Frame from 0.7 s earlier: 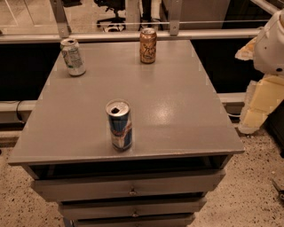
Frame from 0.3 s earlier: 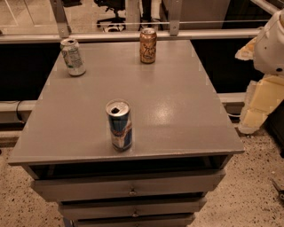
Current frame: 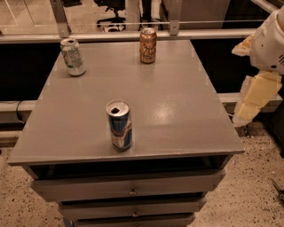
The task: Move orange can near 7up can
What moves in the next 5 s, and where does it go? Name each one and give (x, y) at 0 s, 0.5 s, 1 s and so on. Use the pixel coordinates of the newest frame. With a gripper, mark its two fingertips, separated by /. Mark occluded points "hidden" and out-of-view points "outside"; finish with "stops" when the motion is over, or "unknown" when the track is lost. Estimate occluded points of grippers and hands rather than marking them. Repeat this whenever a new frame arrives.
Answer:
orange can: (148, 46) (148, 46) (148, 46) (148, 46) (148, 46) (148, 46) (148, 46) (148, 46) (148, 46) (148, 43) (148, 39)
robot gripper: (238, 123)/(233, 51) (218, 96)/(223, 39) (203, 82)/(214, 33) (191, 76)/(207, 31) (180, 66)/(200, 28) (168, 57)/(192, 26) (155, 52)/(180, 25) (147, 49)/(164, 30) (138, 46)/(147, 34) (138, 42)/(144, 35) (138, 39)/(144, 31)

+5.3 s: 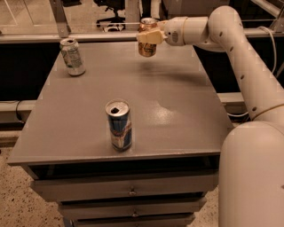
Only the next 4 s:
orange can: (148, 38) (126, 37) (112, 42) (101, 51) (94, 57) (90, 58) stops
robot gripper: (138, 38)/(143, 29) (116, 38)/(123, 28) (101, 43)/(109, 33) (90, 52)/(97, 41) (82, 58)/(90, 46) (78, 59)/(86, 48) (76, 60)/(84, 48) (79, 60)/(90, 43) (90, 61)/(106, 29)

